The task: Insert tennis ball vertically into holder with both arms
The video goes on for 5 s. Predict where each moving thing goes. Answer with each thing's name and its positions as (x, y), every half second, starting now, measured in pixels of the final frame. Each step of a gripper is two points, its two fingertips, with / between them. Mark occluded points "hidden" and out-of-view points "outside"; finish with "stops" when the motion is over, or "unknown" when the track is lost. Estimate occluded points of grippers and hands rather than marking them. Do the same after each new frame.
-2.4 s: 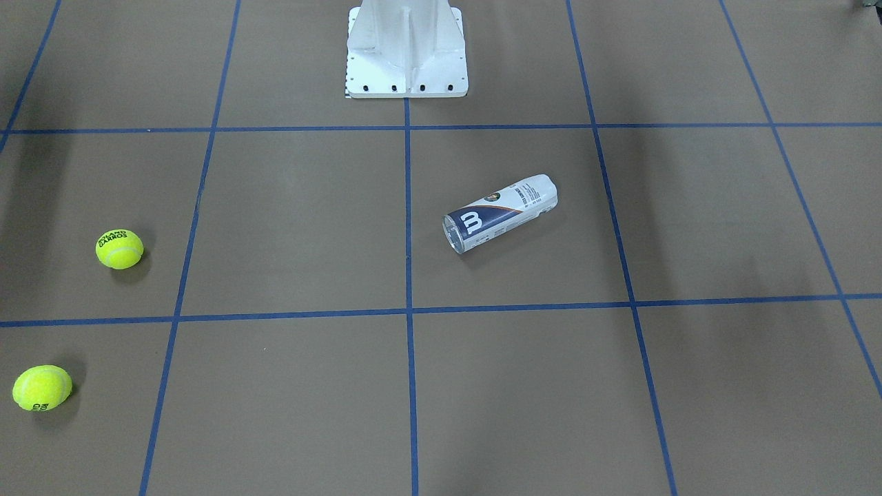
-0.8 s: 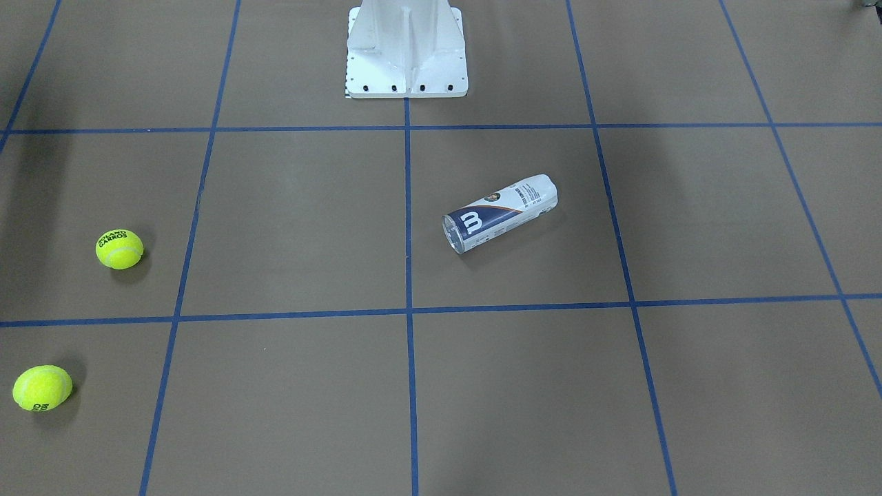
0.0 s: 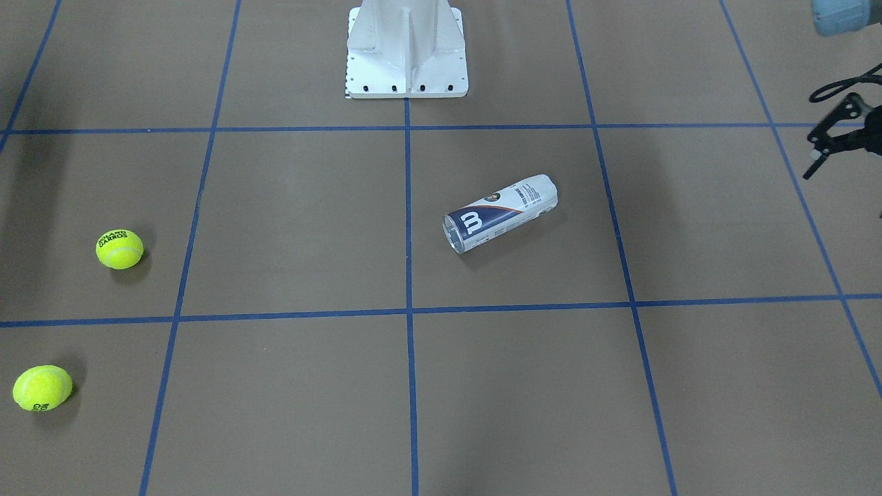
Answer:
robot's left gripper: (877, 214)/(807, 178) (674, 219)/(628, 176) (526, 199)/(490, 159) (484, 206)/(454, 168) (472, 221)/(444, 185) (469, 231)/(442, 195) (473, 241)/(446, 206) (471, 247)/(445, 213) (471, 250)/(445, 216) (468, 250)/(443, 215) (464, 249)/(440, 214)

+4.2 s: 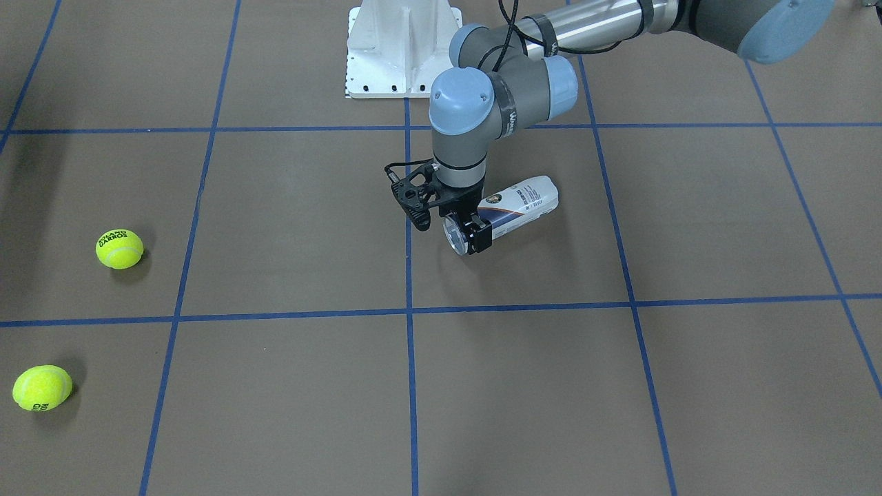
white and blue tennis ball can: (502, 214) (501, 213) (501, 212) (500, 212) (499, 211) (474, 219) (445, 228) (416, 238) (402, 253) (400, 263) (413, 264)
robot's left gripper: (471, 250)/(445, 216) (466, 250)/(441, 215) (465, 249)/(440, 214) (466, 250)/(443, 217) (464, 249)/(443, 219) (458, 251)/(438, 222) (443, 250)/(418, 218) (406, 254)/(366, 219) (389, 271)/(335, 234) (456, 267)/(401, 233) (473, 256)/(424, 228)

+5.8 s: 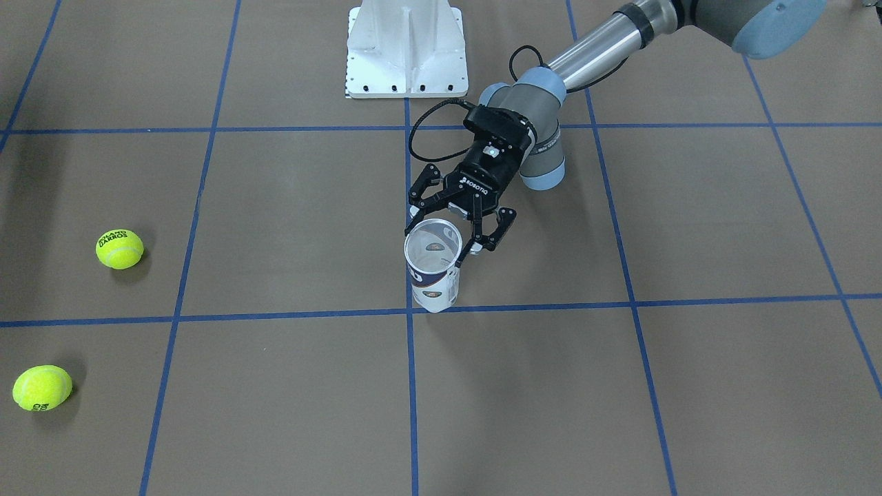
robot's left gripper: (454, 262)/(408, 235) (448, 256)/(404, 229) (447, 256)/(403, 229) (449, 255)/(403, 227) (449, 248)/(396, 216) (431, 202)/(372, 163) (504, 185)/(447, 151) (513, 196)/(467, 160) (508, 220)/(465, 189) (493, 232)/(450, 202) (491, 232)/(448, 202)

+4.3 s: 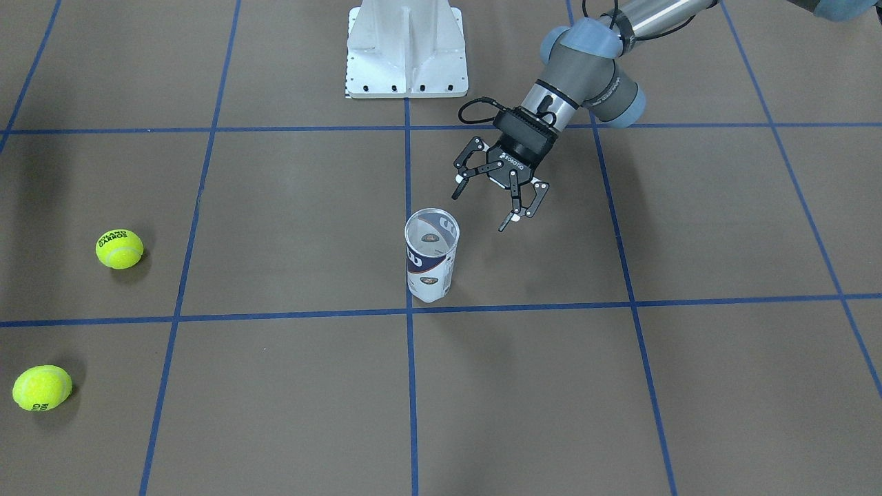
yellow tennis ball: (120, 249) (120, 249) (120, 249) (120, 249) (120, 249) (120, 249) (121, 250) (129, 255) (137, 260) (147, 265) (166, 266)
robot's left gripper: (497, 230)/(455, 200) (491, 232)/(449, 202) (491, 232)/(448, 202) (492, 234)/(450, 205) (494, 237)/(451, 207) (494, 237)/(452, 208) (496, 239)/(453, 210) (496, 239)/(454, 210) (494, 240)/(452, 211) (478, 254)/(436, 227) (469, 264)/(425, 238)
robot's right gripper: outside outside (75, 222)/(21, 232) (124, 223)/(71, 232) (135, 229)/(83, 238) (141, 237)/(89, 247) (146, 243)/(95, 253) (144, 245)/(106, 254) (149, 250)/(112, 261) (170, 257)/(132, 268) (190, 260)/(152, 270)

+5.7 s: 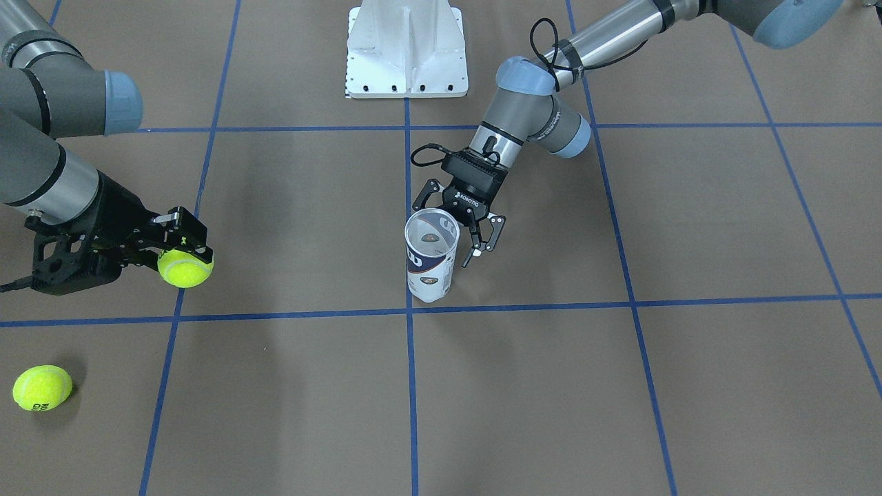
yellow tennis ball: (185, 266) (217, 256) (250, 246) (286, 232) (328, 204) (349, 194) (371, 184) (387, 191) (397, 205) (406, 215) (413, 221)
robot's left gripper: (460, 266)/(417, 241) (453, 270)/(409, 245) (455, 276)/(410, 253) (448, 281)/(403, 258) (450, 283)/(405, 261) (449, 285)/(404, 263) (440, 284)/(395, 260) (439, 284)/(394, 261) (437, 285)/(396, 264) stops
robot's right gripper: (209, 258)/(171, 268) (244, 252)/(205, 261) (275, 243)/(237, 251) (306, 228)/(267, 237) (355, 197)/(315, 206) (387, 178)/(346, 188) (399, 173)/(358, 184) (414, 190)/(372, 200) (418, 198)/(376, 207) (430, 208)/(387, 216) (439, 231)/(395, 237)

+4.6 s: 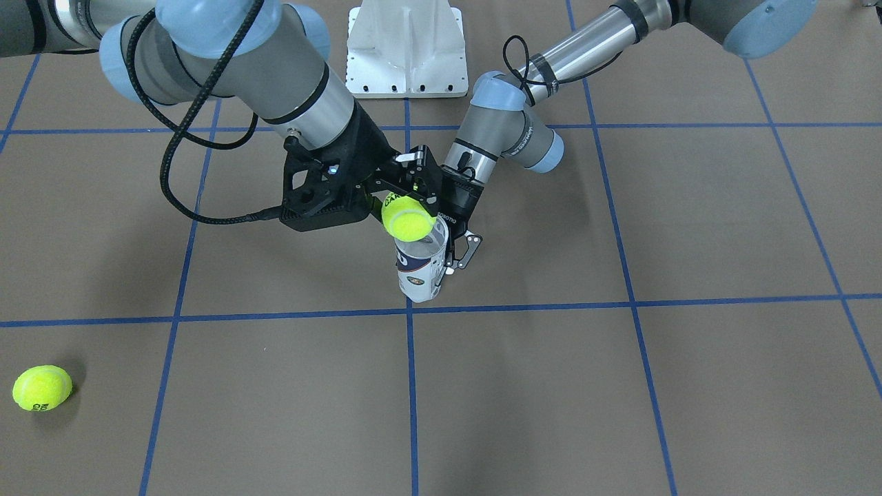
yellow tennis ball: (408, 216) (413, 222) (419, 228) (422, 233) (423, 235) (423, 251) (423, 268) (424, 282) stops
robot's right gripper: (433, 212)/(390, 220) (439, 233)/(396, 239) (443, 232)/(400, 238) (450, 225)/(407, 231) (452, 222)/(409, 228) (458, 217)/(399, 225) (441, 232)/(381, 240) (306, 305)/(242, 312) (100, 375)/(27, 392) (25, 402)/outside (44, 394)/outside

